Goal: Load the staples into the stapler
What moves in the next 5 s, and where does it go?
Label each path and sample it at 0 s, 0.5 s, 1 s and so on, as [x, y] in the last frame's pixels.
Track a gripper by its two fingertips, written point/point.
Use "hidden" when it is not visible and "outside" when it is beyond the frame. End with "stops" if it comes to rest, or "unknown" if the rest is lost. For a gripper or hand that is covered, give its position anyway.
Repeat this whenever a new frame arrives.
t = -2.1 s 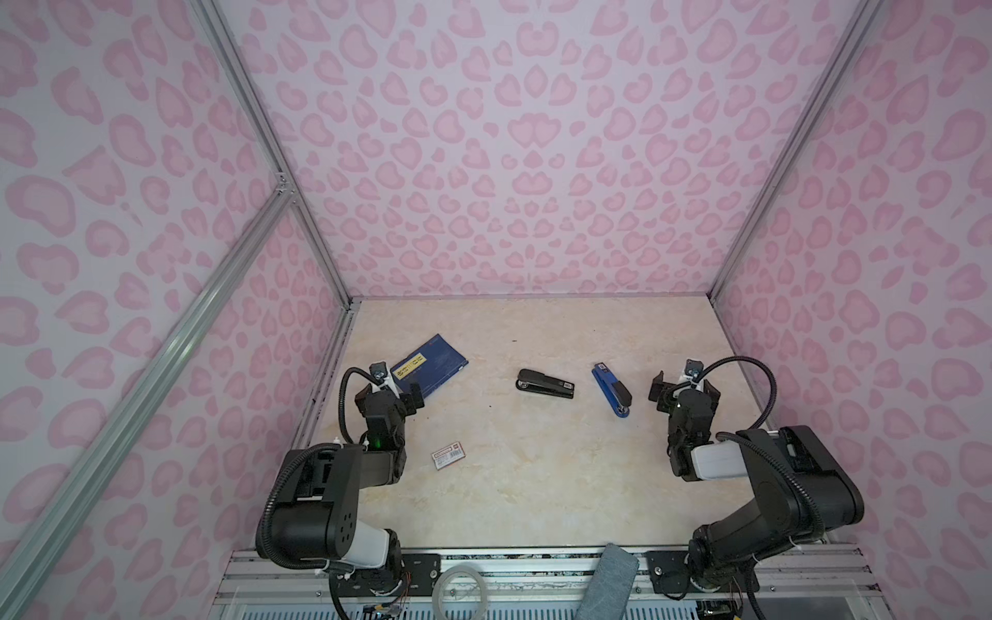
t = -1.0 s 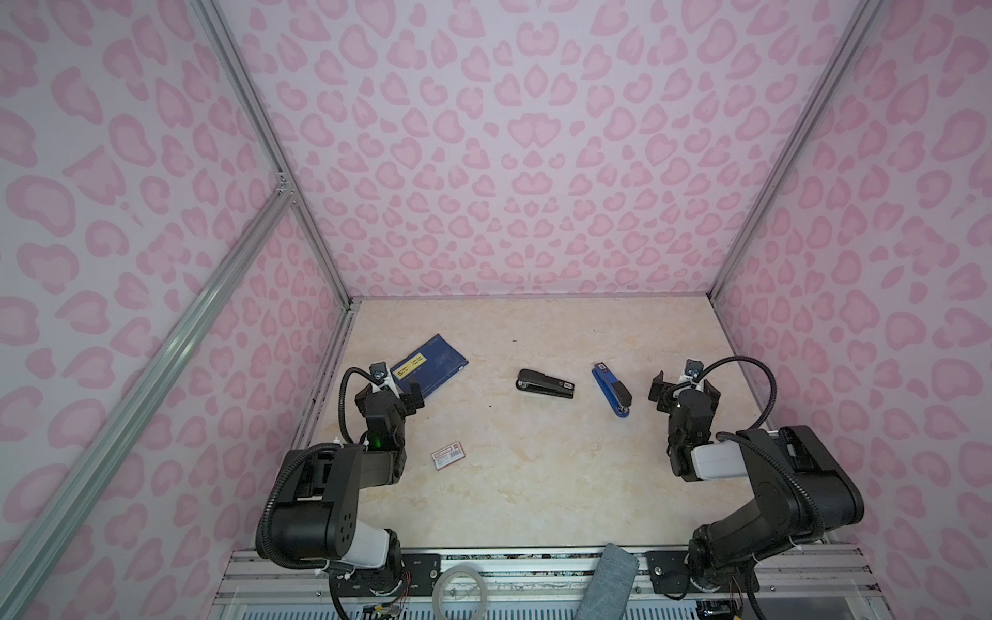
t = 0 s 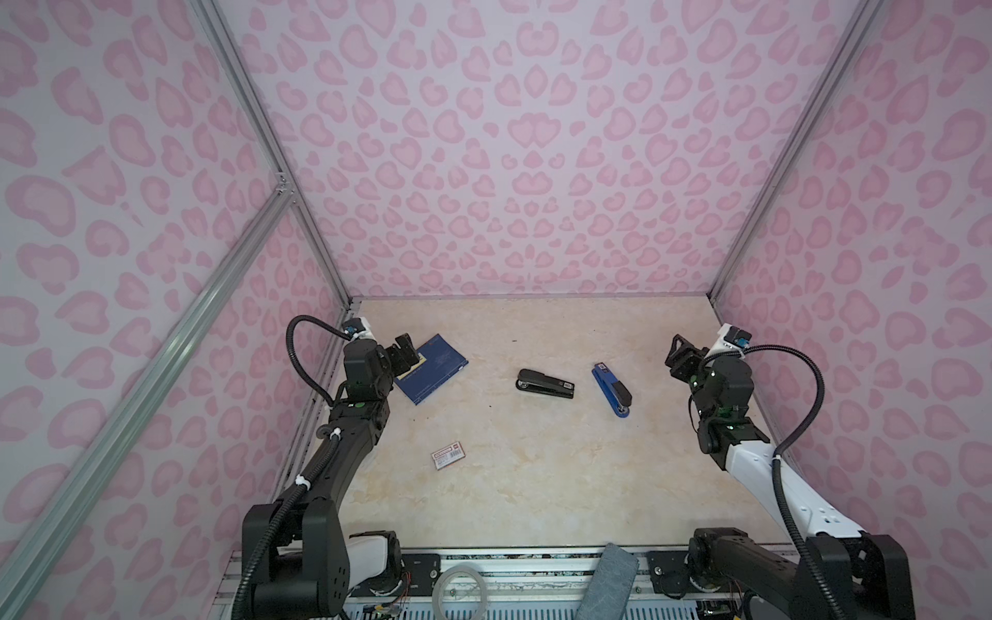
black stapler: [544, 383] [544, 383] [544, 383] [544, 383] [543, 384] [541, 387] [543, 389] [544, 392] [545, 401] [546, 411] [542, 417]
robot's left gripper: [374, 352]/[407, 336] [435, 390]/[461, 378] [457, 412]/[483, 401] [457, 419]/[484, 407] [458, 423]/[484, 411] [458, 424]/[484, 412] [458, 426]/[484, 414] [460, 428]/[485, 416] [460, 429]/[485, 417] [470, 422]/[490, 413] [491, 413]/[505, 404]
robot's right gripper: [678, 336]/[704, 348] [609, 356]/[630, 360] [567, 366]/[588, 365] [541, 367]/[561, 366] [521, 379]/[540, 373] [508, 383]/[521, 374] [515, 391]/[529, 379] [518, 394]/[531, 379] [525, 394]/[530, 387] [529, 402]/[534, 396] [522, 408]/[528, 402]

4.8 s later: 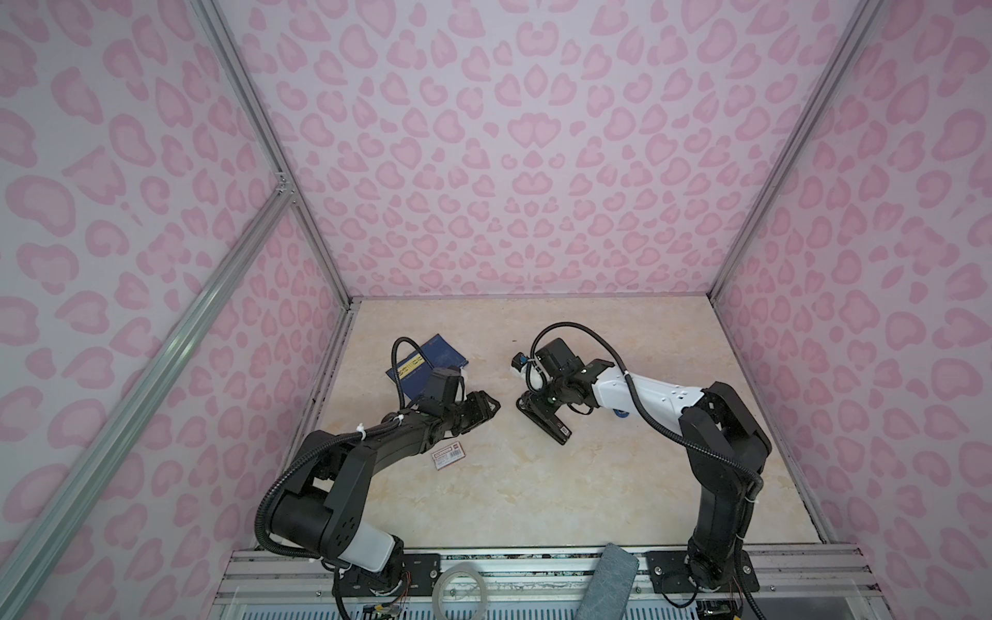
robot's left gripper: [484, 415]/[499, 406] [502, 410]/[513, 402] [517, 402]/[518, 401] [525, 398]/[526, 396] [513, 395]/[514, 393] [506, 390]/[507, 388] [500, 386]/[501, 384] stops
robot's right gripper: [527, 406]/[532, 401] [518, 406]/[524, 400] [522, 403]/[527, 397] [533, 399]/[539, 394] [545, 401]/[551, 396] [563, 425]/[569, 420] [572, 463]/[578, 458] [570, 456]/[579, 451] [552, 429]/[570, 422] [546, 432]/[564, 426] [547, 457]/[559, 452]

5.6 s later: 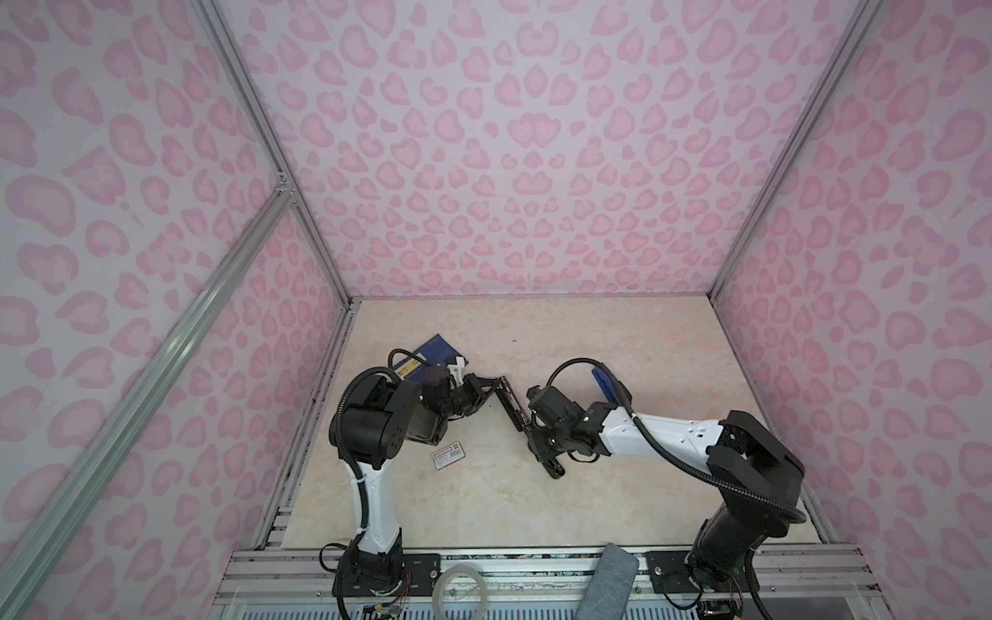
black stapler: [529, 426] [530, 428] [532, 425] [535, 425] [535, 425] [540, 414] [549, 398] [549, 398] [549, 398] [547, 396] [538, 387]
robot's left gripper: [498, 385]/[499, 383] [499, 387]/[500, 385] [494, 389]/[500, 380] [486, 387]/[493, 378] [483, 377]/[495, 368] [485, 371]/[499, 365] [498, 364]/[517, 361] [526, 362]/[543, 372] [544, 378]/[555, 399] [542, 385]/[551, 405] [532, 384]/[540, 398]
robot's right gripper: [531, 447]/[548, 439] [519, 426]/[531, 420] [525, 421]/[531, 417] [527, 421]/[539, 414] [527, 445]/[540, 437] [542, 444]/[556, 438] [550, 414]/[564, 410] [570, 417]/[588, 414] [590, 420]/[608, 419] [596, 422]/[613, 422] [598, 418]/[615, 418]

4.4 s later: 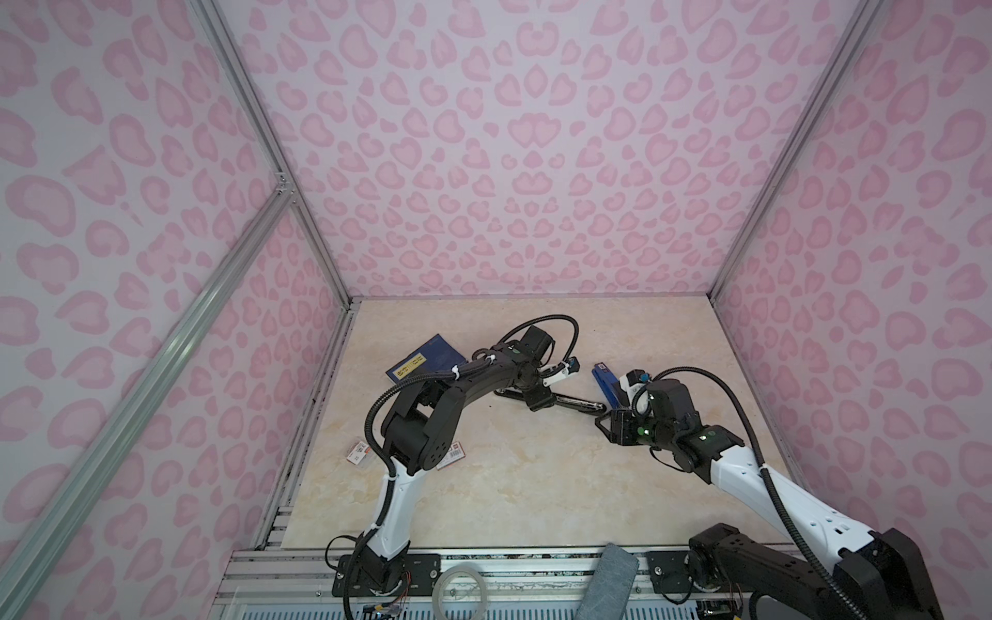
black stapler: [549, 398] [540, 389] [528, 380] [514, 374] [508, 374] stops
blue stapler: [612, 389] [612, 389] [612, 389] [612, 389] [612, 389] [612, 389] [611, 389] [581, 396] [559, 402] stops
robot's left gripper: [544, 384]/[552, 405] [536, 386]/[543, 401] [524, 379]/[529, 384] [508, 376]/[515, 377] [494, 384]/[510, 383] [489, 387]/[508, 386] [486, 406]/[504, 405] [489, 404]/[507, 403] [492, 402]/[511, 400] [530, 404]/[554, 402] [554, 406]/[577, 406]
robot's right gripper: [596, 422]/[613, 422] [598, 419]/[614, 419] [599, 416]/[615, 416] [599, 417]/[614, 418] [600, 413]/[617, 415] [615, 389]/[638, 392] [606, 389]/[627, 389] [590, 396]/[599, 395] [547, 405]/[564, 402] [585, 408]/[603, 408] [595, 419]/[612, 421]

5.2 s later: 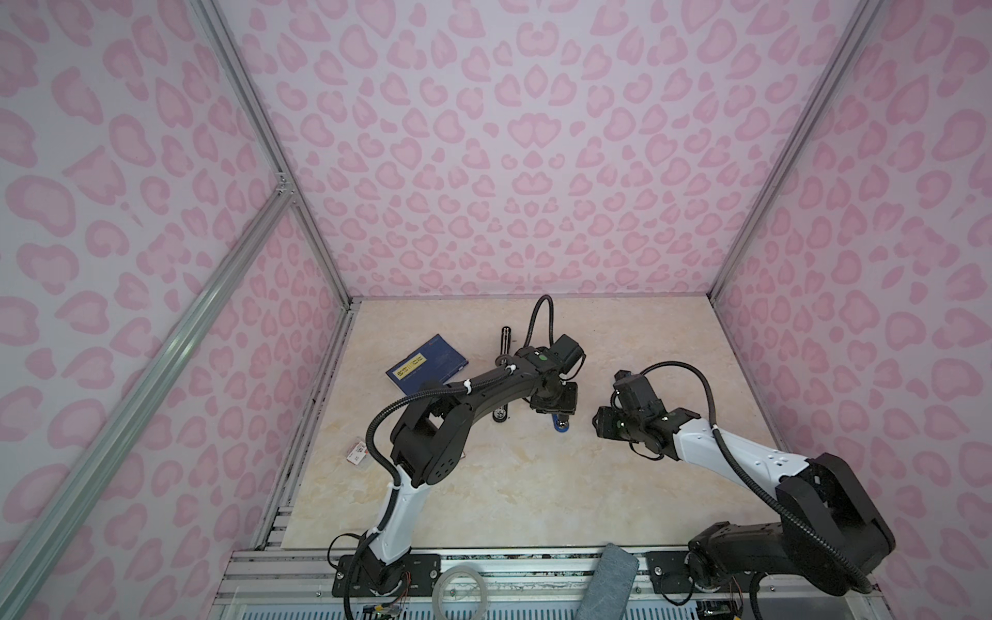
blue stapler: [560, 403] [559, 403] [561, 401] [560, 403] [558, 402] [554, 398] [552, 392] [551, 387] [549, 383] stops
robot's left gripper: [556, 409]/[573, 410] [553, 413]/[562, 414] [556, 410]/[566, 410] [556, 411]/[566, 411] [548, 409]/[559, 409] [542, 399]/[553, 398] [541, 384]/[551, 383] [539, 369]/[549, 369] [533, 338]/[543, 337] [536, 356]/[546, 355] [534, 382]/[545, 381]
robot's right gripper: [594, 421]/[610, 423] [586, 422]/[600, 424] [571, 425]/[583, 428] [563, 421]/[571, 424] [560, 421]/[560, 421] [558, 420]/[559, 421] [559, 415]/[559, 415] [557, 409]/[558, 409] [560, 412]/[560, 412] [564, 418]/[571, 419] [560, 423]/[571, 426]

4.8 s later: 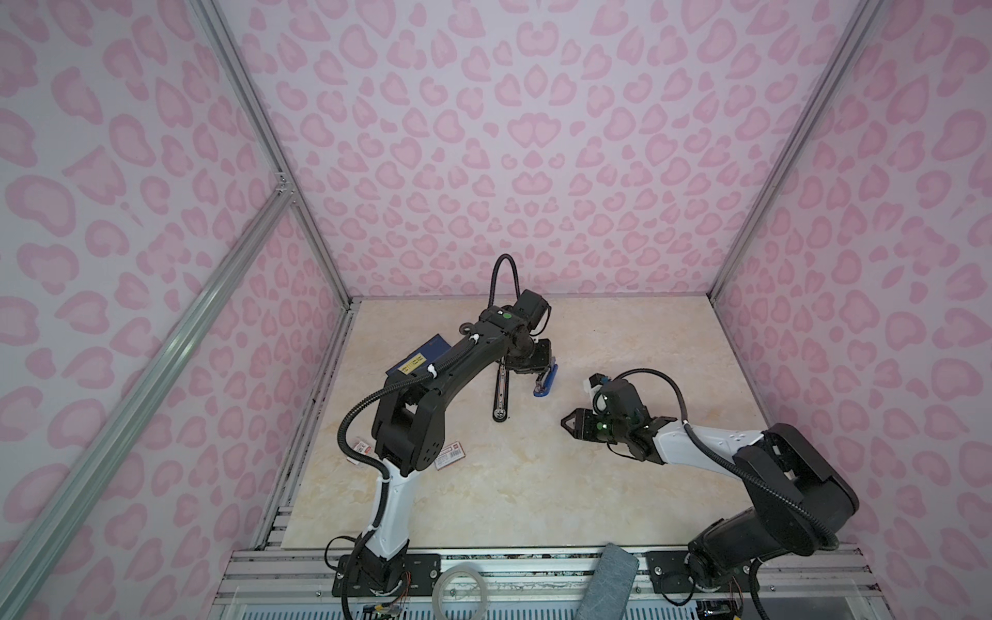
blue stapler: [544, 375] [545, 386] [548, 390] [552, 389] [555, 388] [555, 388] [553, 398] [552, 401] [547, 399] stops
robot's left gripper: [537, 369]/[548, 368] [539, 385]/[549, 383] [541, 385]/[551, 383] [544, 381]/[554, 379] [545, 381]/[556, 379] [539, 375]/[549, 373] [536, 357]/[546, 355] [536, 358]/[545, 355] [525, 353]/[541, 349] [522, 361]/[541, 356] [525, 405]/[545, 402]
robot's right gripper: [562, 423]/[574, 425] [552, 414]/[561, 419] [548, 407]/[555, 412] [552, 404]/[555, 407] [555, 402]/[557, 404] [557, 410]/[557, 410] [561, 439]/[562, 440] [561, 448]/[562, 449] [559, 449]/[560, 450] [551, 436]/[552, 436] [546, 425]/[546, 425]

